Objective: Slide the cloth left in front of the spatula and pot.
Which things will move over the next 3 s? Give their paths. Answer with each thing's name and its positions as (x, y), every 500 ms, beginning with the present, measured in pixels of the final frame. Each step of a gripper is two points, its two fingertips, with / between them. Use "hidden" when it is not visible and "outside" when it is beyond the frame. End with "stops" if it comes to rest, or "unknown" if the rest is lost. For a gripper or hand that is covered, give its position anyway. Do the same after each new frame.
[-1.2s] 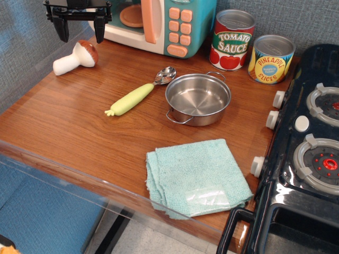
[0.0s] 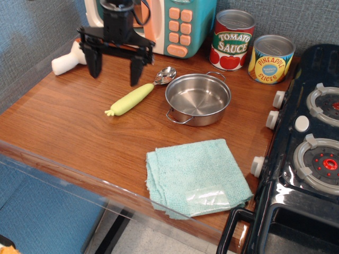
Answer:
light blue folded cloth: (197, 179) (197, 179) (199, 179) (196, 173) (167, 153) (139, 139) (135, 138)
black robot gripper: (95, 78)/(133, 86) (126, 123)/(166, 136) (153, 159)/(193, 177) (158, 161)/(196, 177) (130, 143)/(167, 155) (87, 120)/(124, 129) (66, 110)/(104, 117)

